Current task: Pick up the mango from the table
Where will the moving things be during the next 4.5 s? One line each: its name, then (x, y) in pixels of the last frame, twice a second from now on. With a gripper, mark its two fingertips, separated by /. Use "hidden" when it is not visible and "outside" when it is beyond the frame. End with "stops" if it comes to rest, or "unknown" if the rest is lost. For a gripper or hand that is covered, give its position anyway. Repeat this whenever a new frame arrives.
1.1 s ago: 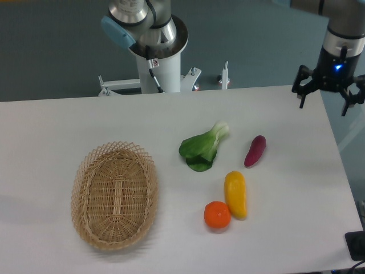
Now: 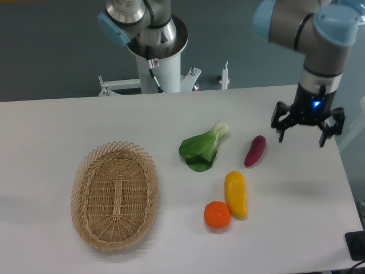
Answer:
yellow mango: (236, 194) (236, 194) (236, 194) (236, 194) (236, 195) (238, 195) (256, 185) (276, 169) (284, 163) (289, 160)
gripper: (318, 145)/(281, 141) (277, 178)/(244, 171) (259, 185)/(228, 179) (252, 186)/(223, 180) (251, 190)/(225, 186) (247, 191)/(229, 188) (266, 183)/(248, 181) (289, 161)/(268, 158) (300, 155)/(278, 151) unknown

